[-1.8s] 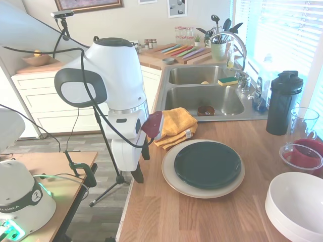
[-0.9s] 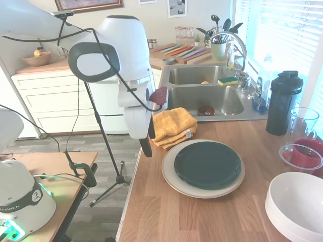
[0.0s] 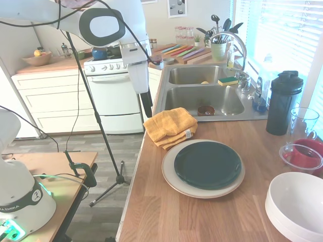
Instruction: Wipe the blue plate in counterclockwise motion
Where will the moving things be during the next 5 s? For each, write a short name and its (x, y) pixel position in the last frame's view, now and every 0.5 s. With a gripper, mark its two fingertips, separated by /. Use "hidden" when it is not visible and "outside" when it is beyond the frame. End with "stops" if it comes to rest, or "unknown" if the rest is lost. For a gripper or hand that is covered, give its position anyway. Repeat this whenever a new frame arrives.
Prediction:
orange towel: (171, 128) (171, 128) (171, 128) (171, 128) (171, 128) (172, 129) (172, 128) (172, 128) (172, 128) (171, 125) (177, 117)
gripper: (151, 115)/(151, 106) (150, 105)/(150, 98) (151, 107)/(150, 102) (157, 116)/(155, 112) (165, 122)/(165, 118) (171, 127)/(171, 123) (170, 126)/(170, 121) (169, 124)/(170, 119) (171, 121)/(171, 120) (169, 116)/(169, 116) (175, 106)/(175, 106)

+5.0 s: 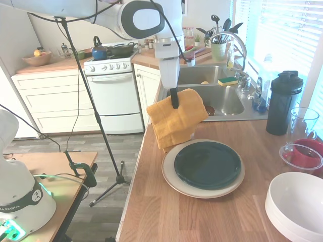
orange towel: (177, 117) (189, 114) (204, 136) (212, 151) (208, 155) (207, 158) (206, 156) (196, 159) (189, 167) (197, 167) (199, 161)
dark blue plate: (207, 165) (207, 165) (207, 165) (207, 165) (207, 165) (208, 165) (206, 164) (201, 166) (198, 169) (200, 168) (202, 166)
large cream plate: (203, 168) (203, 168) (203, 168) (203, 168) (203, 168) (203, 168) (203, 168) (200, 170) stops
gripper: (175, 106)/(175, 106) (187, 100)/(187, 100) (202, 124)/(202, 124) (209, 141)/(209, 141) (201, 147)/(201, 147) (204, 156)/(204, 156) (203, 147)/(203, 147) (193, 152)/(193, 152) (184, 163)/(184, 163) (194, 166)/(194, 166) (199, 154)/(199, 154)

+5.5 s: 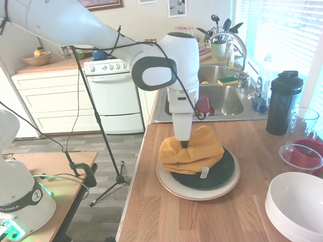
orange towel: (191, 152) (195, 162) (199, 172) (209, 165) (204, 149) (201, 159) (201, 169) (217, 161) (211, 145) (207, 150) (202, 155)
dark blue plate: (201, 166) (205, 167) (208, 167) (212, 165) stops
large cream plate: (198, 170) (200, 170) (201, 171) (206, 169) stops
gripper: (186, 145)/(186, 145) (177, 159)/(177, 159) (194, 170)/(194, 170) (204, 160)/(204, 160) (200, 140)/(200, 140) (194, 148)/(194, 148) (195, 164)/(195, 164) (214, 152)/(214, 152) (208, 136)/(208, 136) (195, 142)/(195, 142) (192, 152)/(192, 152)

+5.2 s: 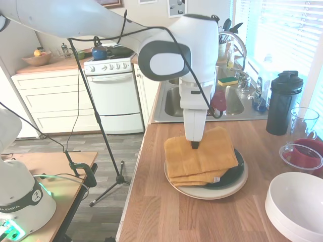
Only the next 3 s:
orange towel: (200, 157) (197, 129) (197, 104) (207, 106) (218, 115) (223, 120) (227, 118)
gripper: (195, 145)/(195, 145) (194, 116)/(194, 116) (196, 92)/(196, 92) (206, 93)/(206, 93) (219, 103)/(219, 103) (218, 109)/(218, 109) (223, 107)/(223, 107)

